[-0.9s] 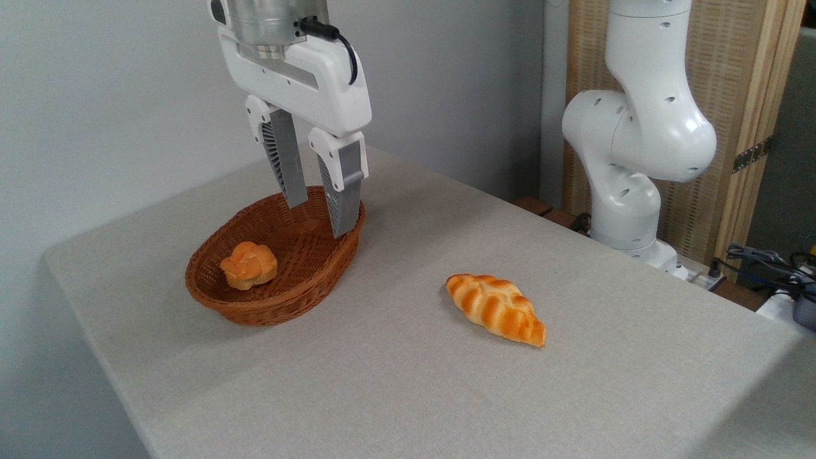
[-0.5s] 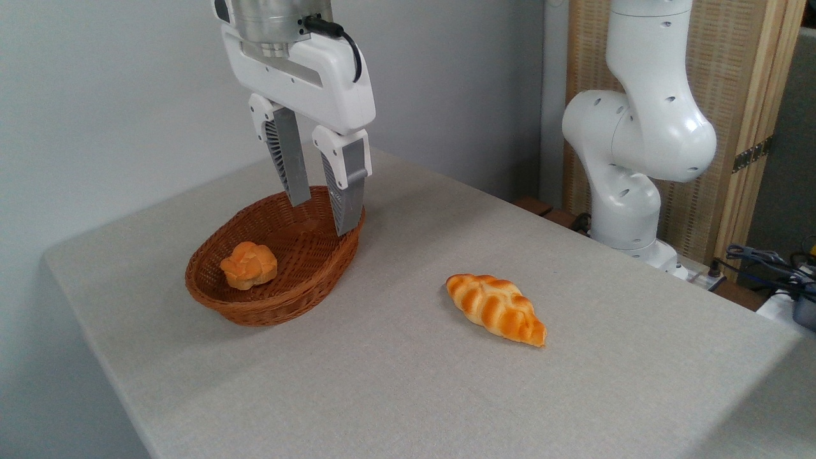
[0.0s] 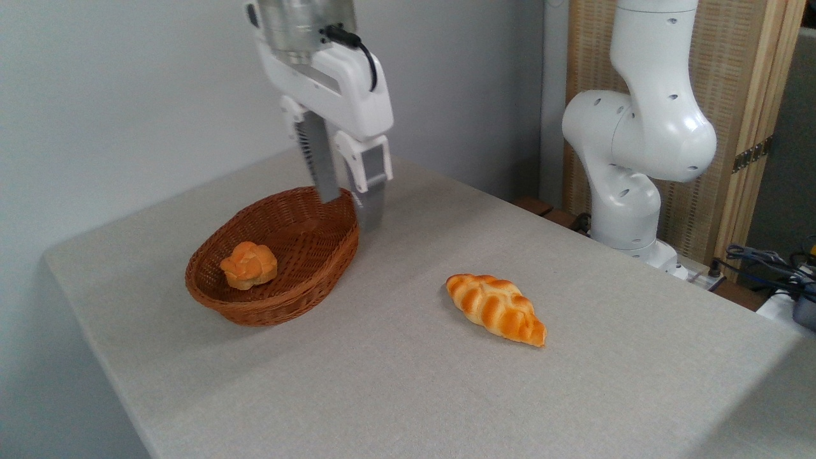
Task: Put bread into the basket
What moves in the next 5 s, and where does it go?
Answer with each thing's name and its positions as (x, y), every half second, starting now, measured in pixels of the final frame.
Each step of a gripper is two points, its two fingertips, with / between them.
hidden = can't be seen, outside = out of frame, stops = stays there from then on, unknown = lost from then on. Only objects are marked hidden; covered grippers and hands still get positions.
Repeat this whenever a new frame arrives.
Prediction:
long striped bread loaf: (496, 307) (496, 307) (496, 307) (496, 307) (497, 305) (498, 304) (459, 272) (386, 230) (302, 205) (299, 219) (296, 231)
robot gripper: (330, 199)/(371, 231) (433, 219)/(441, 249) (476, 246)/(467, 286) (501, 266)/(484, 309) (502, 275)/(484, 310) (502, 283)/(485, 312) (462, 256)/(448, 280) (384, 218)/(381, 239) (293, 201)/(309, 219) (285, 201)/(309, 224) (279, 200)/(311, 227)

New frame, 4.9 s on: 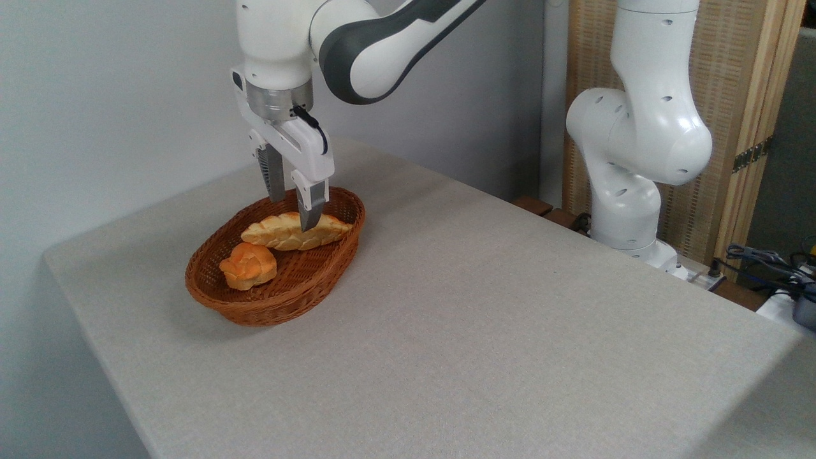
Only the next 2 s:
robot gripper: (278, 200)/(309, 228) (286, 199)/(320, 224) (291, 204)/(335, 228) (294, 205)/(343, 227) (294, 200)/(342, 223)

